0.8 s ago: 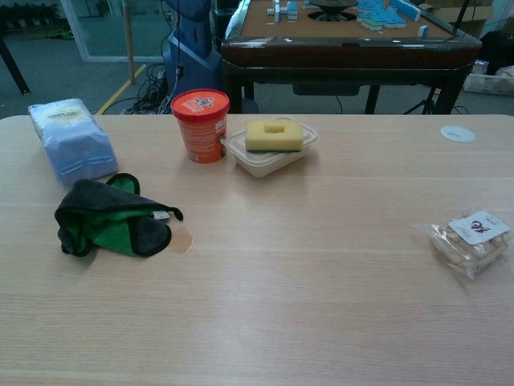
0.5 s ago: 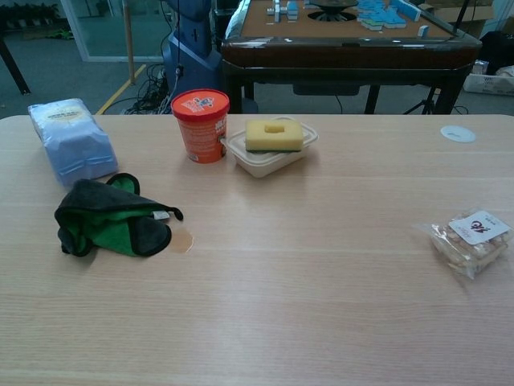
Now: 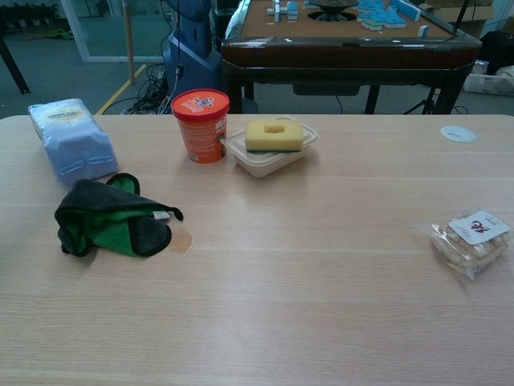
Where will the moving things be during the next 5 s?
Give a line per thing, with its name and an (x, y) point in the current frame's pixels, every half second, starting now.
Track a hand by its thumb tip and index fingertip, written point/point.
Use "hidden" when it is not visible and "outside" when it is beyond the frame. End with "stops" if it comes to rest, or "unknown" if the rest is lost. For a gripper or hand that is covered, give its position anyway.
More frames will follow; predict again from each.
green and dark grey cloth: (114, 218) (114, 218) (114, 218) (111, 224) (102, 232) (98, 226) (130, 220) (151, 232) (146, 245) (168, 260) (166, 251)
left robot hand: outside (62, 211)/(103, 160) (74, 224)/(115, 175) (89, 236)/(125, 191) (97, 235)/(114, 200) (109, 209)/(111, 181) (151, 193)/(151, 166) (174, 214)/(176, 187) (166, 236)/(170, 210) (197, 252)/(202, 224) (194, 239)/(198, 212)

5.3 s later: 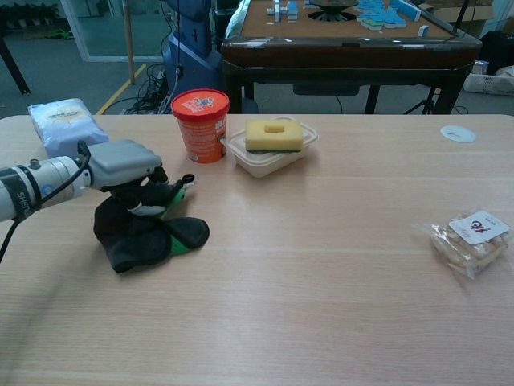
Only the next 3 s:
green and dark grey cloth: (146, 228) (171, 258) (175, 269) (143, 240) (106, 229) (61, 213) (69, 225)
left robot hand: (165, 209)/(167, 184) (209, 251)/(213, 223) (214, 262)/(220, 233) (171, 228)/(177, 203) (106, 213)/(113, 188) (69, 189)/(74, 160) (71, 195)/(96, 140)

